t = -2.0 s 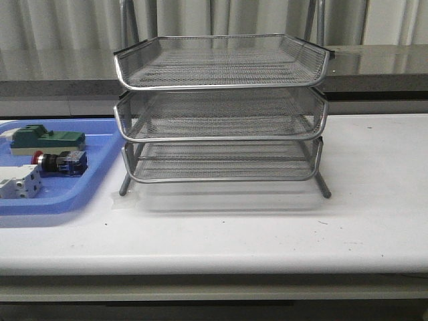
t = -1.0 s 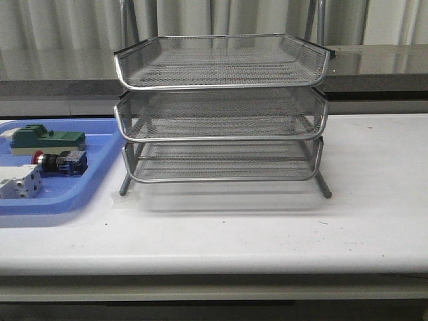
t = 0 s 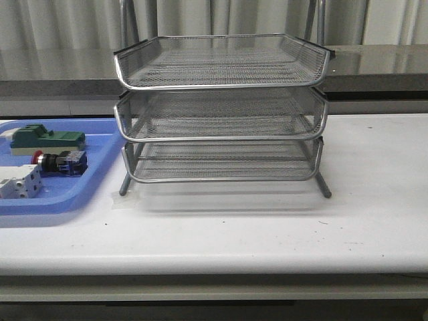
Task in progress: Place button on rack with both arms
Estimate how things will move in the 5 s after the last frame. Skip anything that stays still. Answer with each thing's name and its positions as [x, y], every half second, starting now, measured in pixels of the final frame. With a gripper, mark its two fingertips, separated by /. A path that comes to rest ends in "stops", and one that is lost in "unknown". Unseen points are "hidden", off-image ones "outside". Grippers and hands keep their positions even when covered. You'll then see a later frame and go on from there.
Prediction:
silver wire mesh tray: [221, 114] [221, 114] [221, 114] [221, 114] [220, 113] [220, 119] [221, 138] [223, 145] stops
robot's right gripper: outside outside [366, 85]/[386, 110] [318, 120]/[334, 141] [312, 118]/[322, 131] [318, 137]/[323, 143] [350, 186]/[356, 193] [354, 192]/[380, 223] [386, 160]/[421, 194] outside outside

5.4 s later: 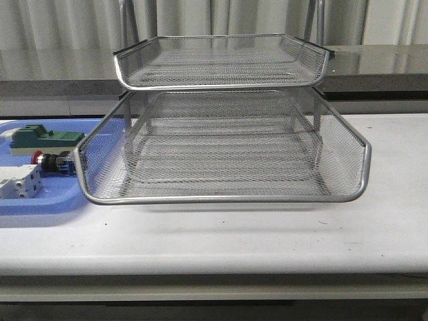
robot's left gripper: outside outside outside outside outside outside outside outside [25, 79]/[47, 94] [53, 133]/[65, 150] [60, 153]/[70, 170]

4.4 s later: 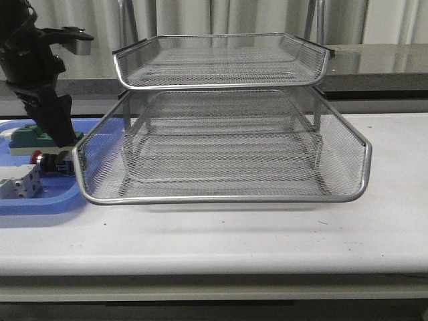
red push button switch: [60, 163] [60, 163] [60, 163] [58, 163] [44, 102] [34, 40] [106, 41] [160, 81] [203, 128] [221, 146] [221, 146]
robot's left gripper: [52, 125]/[64, 141] [59, 147]/[70, 164] [61, 165]/[70, 183] [62, 164]/[66, 173] [50, 104]/[54, 112] [34, 32]/[41, 39] [104, 30]/[108, 37] [228, 107]/[234, 122] [230, 128]/[238, 146] [223, 109]/[237, 132] outside

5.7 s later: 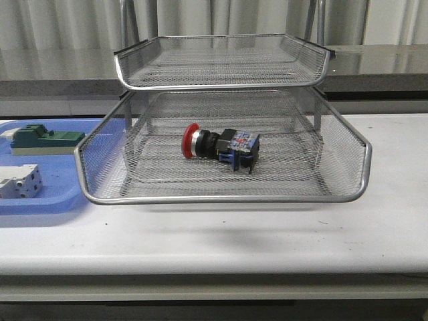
red push button switch: [221, 146] [221, 146] [221, 146] [221, 146] [221, 146] [221, 146] [221, 146] [221, 146] [220, 132] [221, 111] [221, 111]
silver wire mesh tray: [223, 145] [223, 145] [223, 145] [223, 145] [223, 145] [223, 145] [223, 145] [223, 145] [221, 133] [221, 116] [221, 116]
robot's right gripper: outside outside outside outside outside outside [378, 166]/[378, 166] [279, 242]/[279, 242] [244, 196]/[244, 196] [245, 157]/[245, 157] [258, 109]/[258, 109]

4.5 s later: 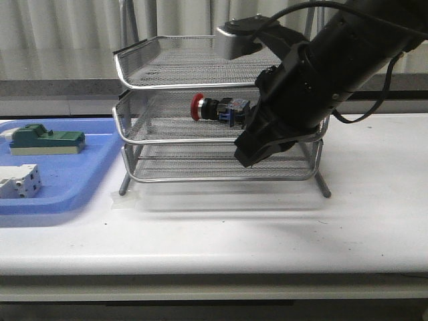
robot's right gripper: [245, 157]/[245, 157] [258, 109]/[258, 109] outside outside outside outside outside outside stops

